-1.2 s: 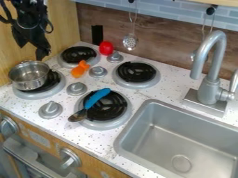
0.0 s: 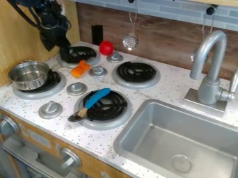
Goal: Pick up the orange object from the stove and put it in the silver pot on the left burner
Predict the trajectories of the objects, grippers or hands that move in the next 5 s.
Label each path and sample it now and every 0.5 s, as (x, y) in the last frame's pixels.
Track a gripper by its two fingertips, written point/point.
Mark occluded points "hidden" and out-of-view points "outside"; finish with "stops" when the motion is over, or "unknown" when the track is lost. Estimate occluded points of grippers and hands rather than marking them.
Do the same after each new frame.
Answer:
orange toy food: (80, 69) (80, 69) (79, 70) (79, 70) (78, 70) (75, 61) (62, 51) (49, 46) (42, 56) (35, 65) (28, 75)
black robot gripper: (49, 51)/(67, 62) (61, 59)/(75, 66) (66, 64)/(78, 70) (70, 69)/(79, 75) (72, 71)/(79, 77) (71, 62)/(77, 68) (57, 51)/(64, 58) (41, 46)/(51, 53) (33, 52)/(45, 60) (25, 58)/(40, 66) (16, 65)/(35, 72)

